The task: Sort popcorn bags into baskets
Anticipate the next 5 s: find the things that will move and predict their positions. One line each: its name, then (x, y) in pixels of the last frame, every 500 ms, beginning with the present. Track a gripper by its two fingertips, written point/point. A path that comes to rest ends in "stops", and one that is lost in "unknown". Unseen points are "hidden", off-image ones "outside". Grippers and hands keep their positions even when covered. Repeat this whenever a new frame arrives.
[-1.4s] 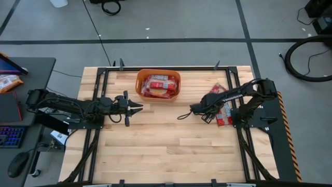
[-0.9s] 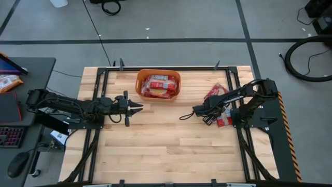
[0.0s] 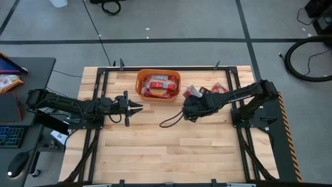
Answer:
red popcorn bag: (195, 96) (167, 81) (163, 83) stops
red popcorn bag: (216, 96) (216, 96) (216, 96) (216, 96) (216, 96) (215, 97) (208, 95) (187, 84) (176, 82) (166, 81) (161, 79)
robot's right gripper: (193, 102)/(193, 102) (164, 84)/(164, 84) (165, 82)/(166, 79) (194, 95)/(196, 91) (206, 101)/(209, 95) (208, 104)/(211, 100) (205, 102)/(205, 102) (186, 87)/(186, 87) (163, 88)/(163, 88) (172, 83)/(171, 81) (184, 86)/(185, 82)

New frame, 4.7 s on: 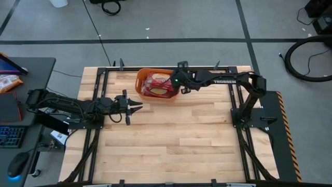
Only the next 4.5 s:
robot's left gripper: (143, 104)/(143, 106) (143, 105)/(143, 108) (136, 97)/(136, 100) (131, 94)/(131, 94) (128, 95)/(128, 95) (126, 97)/(126, 98) stops
robot's right gripper: (179, 77)/(179, 74) (189, 95)/(191, 91) (191, 106)/(192, 103) (198, 102)/(199, 99) (204, 100)/(204, 97) (206, 97)/(207, 94) stops

